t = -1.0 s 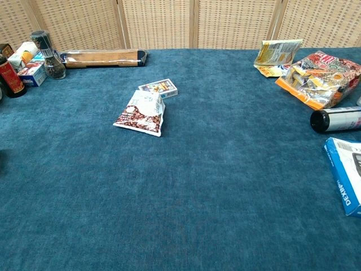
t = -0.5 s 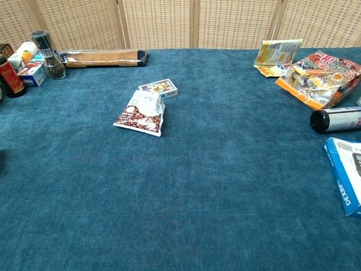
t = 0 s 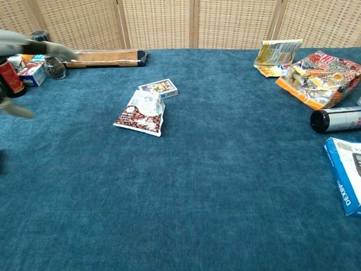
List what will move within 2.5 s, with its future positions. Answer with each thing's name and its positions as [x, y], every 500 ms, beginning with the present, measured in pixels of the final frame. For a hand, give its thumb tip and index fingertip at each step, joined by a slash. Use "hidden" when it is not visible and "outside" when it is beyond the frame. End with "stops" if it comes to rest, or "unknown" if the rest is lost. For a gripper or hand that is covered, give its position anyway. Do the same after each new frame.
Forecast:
white and brown snack bag: [142, 113] [142, 113] [142, 113] [130, 117] [116, 83] [89, 1]
small illustrated card box: [158, 90] [158, 90] [158, 90] [152, 97] [140, 107] [140, 107]
five-fingered robot hand: [33, 116]/[76, 57] [113, 122]/[149, 78] [142, 135]/[173, 95] [139, 133]/[145, 106] [131, 102]/[130, 71] outside

